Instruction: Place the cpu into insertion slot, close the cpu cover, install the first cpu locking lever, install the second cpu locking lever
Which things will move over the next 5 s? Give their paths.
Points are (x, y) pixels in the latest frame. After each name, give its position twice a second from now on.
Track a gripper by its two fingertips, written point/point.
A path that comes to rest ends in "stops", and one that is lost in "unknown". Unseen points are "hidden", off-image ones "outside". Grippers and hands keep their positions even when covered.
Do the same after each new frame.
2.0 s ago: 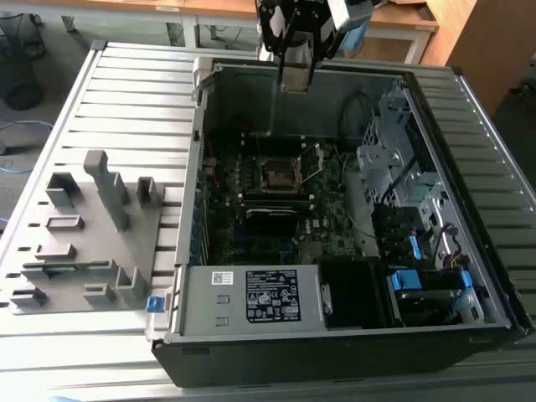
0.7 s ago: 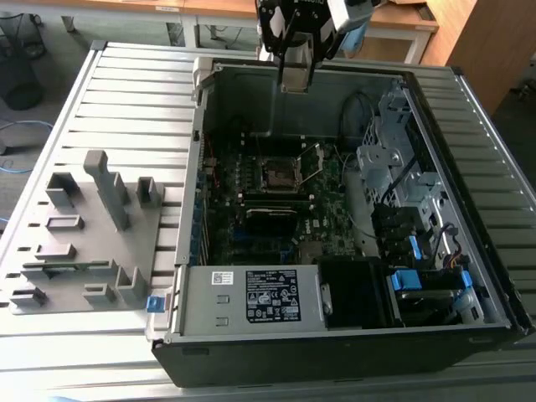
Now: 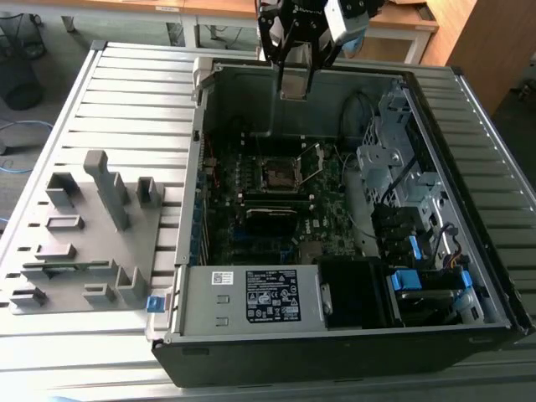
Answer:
square silver CPU: (293, 87) (293, 90) (293, 91) (293, 93) (292, 94) (292, 95) stops

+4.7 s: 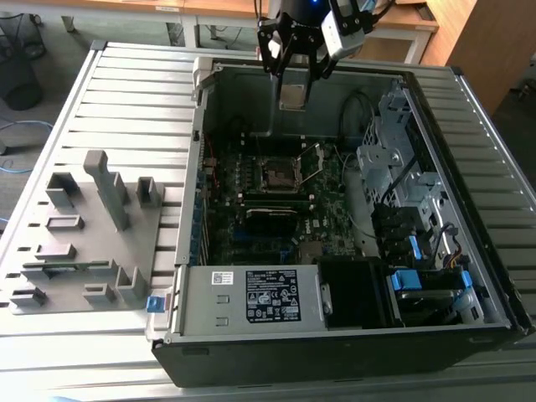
square silver CPU: (292, 98) (292, 99) (291, 100) (291, 102) (291, 103) (291, 103) (291, 104) (291, 104) (291, 105) stops

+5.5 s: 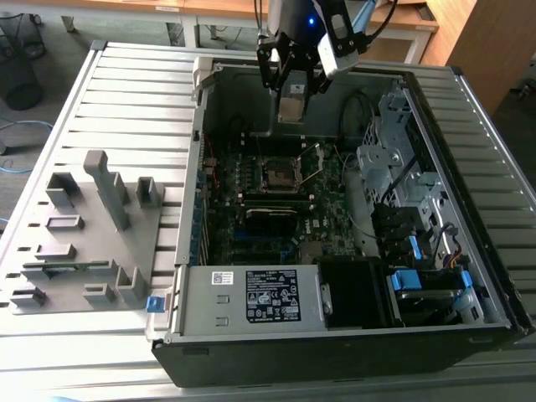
square silver CPU: (291, 111) (290, 116) (290, 119) (290, 120) (290, 122) (289, 124) (289, 126) (289, 128) (288, 131) stops
gripper: (288, 129)/(264, 128) (288, 133)/(264, 132) (288, 135)/(264, 134) (288, 135)/(264, 135) (287, 138)/(264, 137) (287, 141)/(263, 140) (286, 143)/(263, 142) stops

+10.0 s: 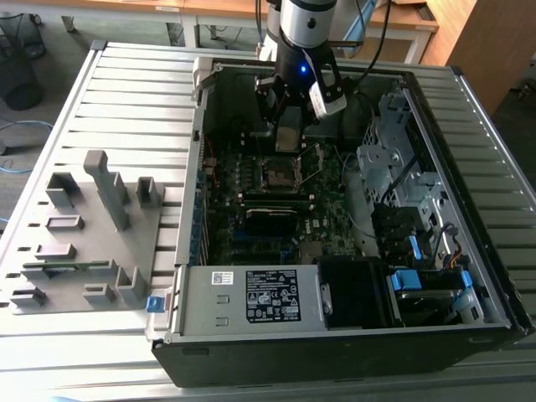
square silver CPU: (287, 139) (287, 140) (287, 140) (287, 141) (287, 141) (287, 141) (287, 143) (285, 145) (284, 147) stops

